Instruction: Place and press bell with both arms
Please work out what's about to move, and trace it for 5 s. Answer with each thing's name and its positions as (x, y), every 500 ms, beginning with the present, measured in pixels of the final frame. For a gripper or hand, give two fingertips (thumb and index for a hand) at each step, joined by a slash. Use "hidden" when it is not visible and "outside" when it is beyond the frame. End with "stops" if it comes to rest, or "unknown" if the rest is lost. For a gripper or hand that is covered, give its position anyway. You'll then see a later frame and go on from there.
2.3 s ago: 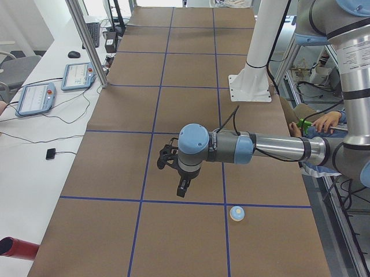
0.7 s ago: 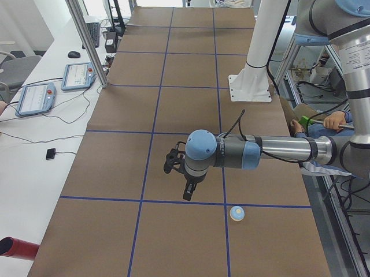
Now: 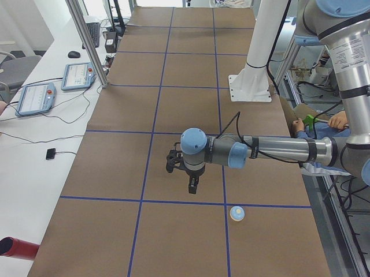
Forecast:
hand on the right: (330, 120)/(328, 125) (330, 120)/(328, 125) (329, 120)/(327, 126) (328, 120)/(327, 126) (328, 120)/(327, 125) (326, 120)/(325, 126) (325, 120)/(323, 126) stops
robot's left gripper: (194, 190)/(197, 171) (203, 194)/(205, 176) (213, 204)/(218, 186) (223, 214)/(223, 195) (232, 214)/(227, 195) (240, 223)/(234, 204) (239, 221)/(233, 202) (236, 221)/(231, 202) (237, 222)/(233, 204) (239, 221)/(235, 203) (241, 217)/(239, 203)

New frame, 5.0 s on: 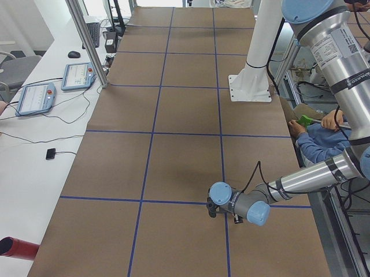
robot's left gripper: (241, 217)/(238, 204) (242, 203)/(239, 190) (220, 183)/(219, 170) (190, 148)/(191, 137) (178, 114)/(181, 105) (175, 89)/(177, 81) (176, 84)/(178, 78) (176, 85)/(177, 79) (172, 87)/(174, 81) stops

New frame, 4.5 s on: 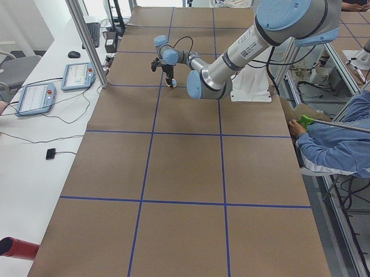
hand on the right: outside outside outside outside outside outside outside outside outside (367, 87)/(369, 83) (347, 105)/(347, 106)
robot's left gripper: (172, 87)/(173, 82) (172, 88)/(174, 82) (173, 88)/(174, 82) (173, 88)/(174, 82) (172, 87)/(173, 79) (169, 85)/(171, 77) (172, 104)/(174, 94) (173, 123)/(176, 112) (174, 135)/(177, 121) stops
robot's right gripper: (190, 7)/(189, 4) (190, 7)/(189, 4) (190, 7)/(189, 4) (190, 7)/(188, 4) (190, 7)/(188, 4) (187, 9)/(184, 6) (178, 18)/(177, 16) (176, 43)/(176, 39) (176, 65)/(177, 61) (172, 73)/(172, 72) (171, 78)/(171, 78)

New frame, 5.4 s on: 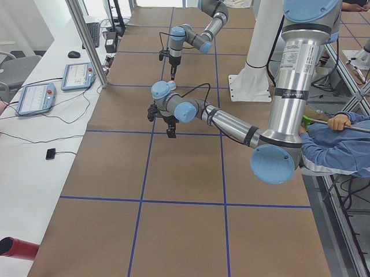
hand on the right: (330, 121)/(328, 126) (329, 121)/(328, 126) (329, 121)/(328, 126) (323, 120)/(322, 126) (317, 119)/(316, 125) (311, 118)/(309, 124) (304, 116)/(301, 121) (300, 115)/(296, 120) (298, 114)/(294, 119) stops
robot's left gripper: (174, 137)/(177, 123) (174, 137)/(177, 124) (174, 137)/(177, 123) (174, 137)/(177, 123) (174, 137)/(177, 123) (172, 143)/(175, 128) (170, 169)/(176, 152) (179, 195)/(186, 176) (183, 204)/(185, 183) (182, 201)/(183, 180) (182, 192)/(185, 171)
robot's right gripper: (171, 79)/(171, 79) (171, 81)/(171, 81) (171, 82)/(171, 82) (170, 81)/(170, 81) (172, 65)/(172, 65) (177, 39)/(177, 39) (184, 18)/(183, 16) (190, 6)/(188, 2) stops

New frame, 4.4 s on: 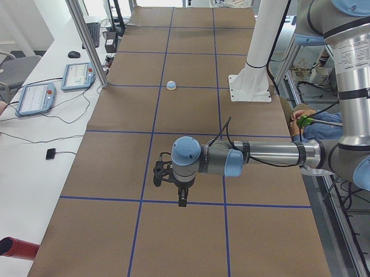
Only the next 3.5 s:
hand on the right: (296, 114)/(292, 119) (296, 115)/(292, 119) (296, 115)/(292, 120) (296, 116)/(292, 121) (298, 116)/(295, 123) (300, 117)/(297, 125) (301, 118)/(298, 126) (299, 119)/(295, 126)
robot's left gripper: (182, 202)/(184, 181) (181, 192)/(184, 171) (184, 196)/(186, 175) (185, 200)/(186, 179) stops

